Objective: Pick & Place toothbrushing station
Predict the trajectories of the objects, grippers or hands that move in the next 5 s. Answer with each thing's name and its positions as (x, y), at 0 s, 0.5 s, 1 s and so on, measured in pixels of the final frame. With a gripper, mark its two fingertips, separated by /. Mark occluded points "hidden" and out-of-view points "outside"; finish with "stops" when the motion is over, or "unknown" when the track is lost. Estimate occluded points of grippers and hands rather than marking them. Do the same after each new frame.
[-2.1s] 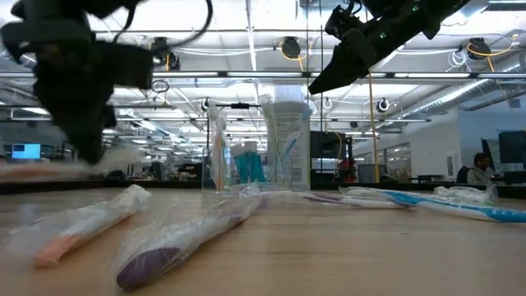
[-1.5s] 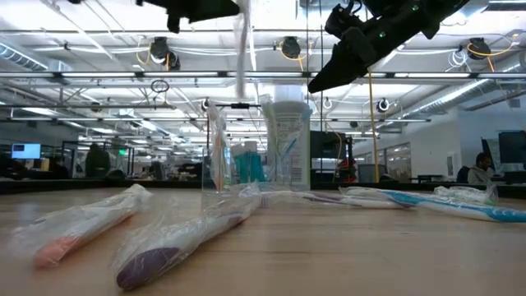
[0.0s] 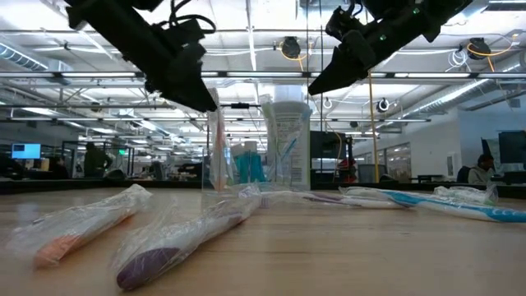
wrapped orange toothbrush: (85, 224) (85, 226) (84, 227) (185, 147) (265, 82) (264, 93) (267, 118) (265, 128) (262, 134) stops
robot's left gripper: (209, 109)/(218, 108) (146, 146)/(155, 128) (136, 207)/(153, 191) (182, 166)/(184, 162) (257, 26)/(257, 25) (245, 49)/(245, 49) (259, 78)/(259, 78) (263, 101)/(264, 101) (254, 110)/(260, 112) (247, 65)/(257, 65) (239, 90)/(239, 76)
robot's right gripper: (311, 88)/(312, 90) (308, 88)/(309, 90) (308, 88)/(310, 90) (308, 88)/(310, 90) (308, 88)/(310, 90) (308, 88)/(309, 90) (308, 88)/(309, 90) (308, 88)/(309, 90) (308, 88)/(309, 90) (304, 81)/(307, 85) (318, 101)/(320, 105)

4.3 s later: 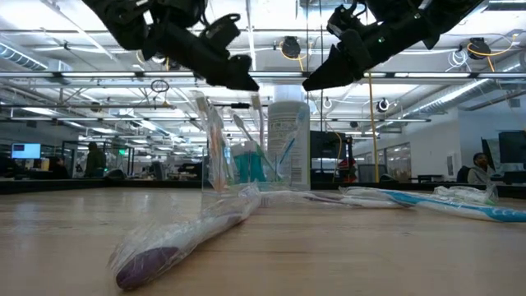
wrapped purple toothbrush: (186, 238) (186, 238) (186, 238) (185, 238) (153, 206) (189, 104) (233, 70) (237, 115) (235, 137) (230, 138) (226, 140)
robot's left gripper: (249, 86)/(259, 88) (259, 59)/(260, 48) (219, 120)/(223, 100) (245, 193)/(257, 177) (250, 191)/(253, 186) (262, 30)/(262, 29) (244, 5)/(245, 5) (247, 91)/(247, 91) (225, 91)/(227, 92) (213, 77)/(225, 80) (199, 35)/(211, 33)
robot's right gripper: (306, 84)/(307, 86) (313, 95)/(315, 99) (317, 99)/(319, 104) (317, 99)/(319, 103) (317, 99)/(318, 103) (317, 99)/(318, 103) (317, 99)/(318, 102) (317, 98)/(318, 102) (316, 98)/(317, 101) (316, 96)/(316, 100) (288, 93)/(281, 101)

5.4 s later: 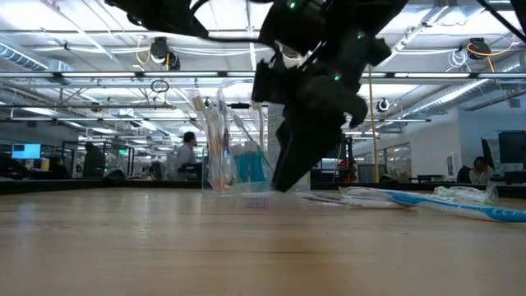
wrapped orange toothbrush: (261, 138) (261, 138) (261, 138) (261, 138) (263, 138) (269, 139) stops
wrapped purple toothbrush: (225, 140) (225, 140) (225, 140) (225, 140) (230, 140) (239, 141) stops
wrapped purple toothbrush: (329, 199) (323, 197) (284, 148) (238, 87) (255, 115) (271, 134) (281, 145) stops
wrapped blue toothbrush: (442, 206) (433, 203) (390, 201) (325, 199) (312, 200) stops
clear plastic organizer: (247, 170) (247, 170) (247, 170) (247, 170) (249, 170) (255, 170) stops
robot's left gripper: (197, 32)/(208, 33) (190, 33)/(203, 36) (156, 16)/(170, 22) (153, 17)/(167, 24) (148, 17)/(162, 26) (148, 17)/(162, 26) (148, 17)/(162, 26) (148, 17)/(162, 25) (156, 19)/(170, 25) (201, 8)/outside (210, 40)/(208, 29)
robot's right gripper: (284, 185)/(280, 186) (291, 205)/(289, 206) (245, 143)/(245, 143) (226, 55)/(227, 55) (246, 94)/(247, 94) (259, 106)/(260, 106) (266, 122)/(268, 122) (269, 105)/(278, 103) (267, 81)/(279, 79) (281, 132)/(286, 136) (308, 210)/(307, 209)

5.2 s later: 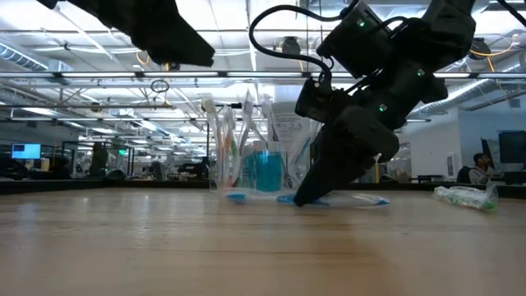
wrapped blue toothbrush: (307, 199) (298, 87) (279, 38) (261, 59) (243, 81) (225, 103) (214, 122) (220, 137) (219, 140) (214, 140) (214, 140)
robot's left gripper: (213, 59)/(213, 49) (210, 72)/(204, 66) (240, 8)/outside (253, 11)/(247, 4) (251, 26)/(251, 25) (219, 72)/(219, 72) (211, 90)/(212, 90) (224, 127)/(225, 127) (221, 131)/(223, 133) (221, 95)/(222, 98) (221, 82)/(223, 83)
robot's right gripper: (307, 208)/(306, 207) (295, 95)/(295, 96) (264, 31)/(264, 32) (262, 37)/(262, 38) (266, 53)/(267, 57) (280, 86)/(281, 90) (284, 91)/(284, 96) (284, 92)/(285, 96) (299, 92)/(299, 96) (413, 140)/(419, 144) (418, 187)/(430, 191)

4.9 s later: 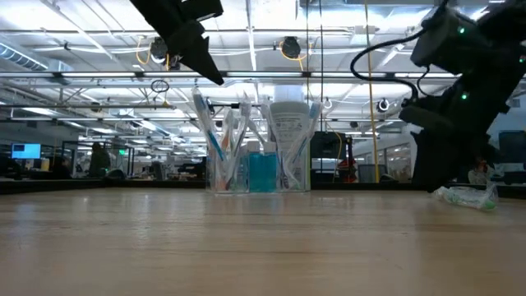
wrapped green toothbrush: (465, 197) (468, 197) (468, 197) (472, 197) (469, 197) (453, 196) (435, 195) (425, 194) stops
robot's right gripper: (418, 180)/(430, 183) (414, 192)/(416, 192) (401, 159)/(402, 161) (453, 173)/(460, 178) (474, 187)/(485, 192) (449, 200)/(456, 204) (407, 172)/(407, 173) (397, 162)/(398, 163) (401, 172)/(408, 177) (398, 181)/(407, 188) (392, 192)/(400, 197)

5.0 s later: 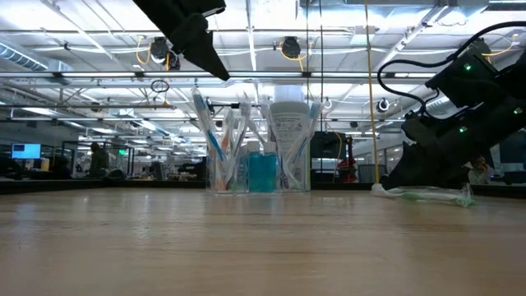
wrapped green toothbrush: (422, 194) (419, 180) (335, 97) (300, 80) (303, 91) (304, 96) (302, 93) (301, 97) (289, 92) (272, 97) (272, 131)
robot's left gripper: (227, 78)/(228, 78) (227, 78)/(228, 78) (227, 78)/(228, 78) (248, 60)/(247, 55) (258, 68)/(257, 65) (259, 68)/(257, 66) (261, 62)/(258, 59) (259, 64)/(259, 63) (258, 65)/(257, 65) (239, 37)/(239, 36) (250, 105)/(250, 105)
robot's right gripper: (392, 192)/(400, 197) (375, 172)/(375, 172) (299, 66)/(299, 66) (271, 62)/(271, 62) (273, 71)/(273, 71) (273, 69)/(273, 69) (273, 69)/(273, 69) (273, 69)/(274, 70) (300, 60)/(301, 66) (334, 53)/(333, 61) (331, 49)/(331, 57)

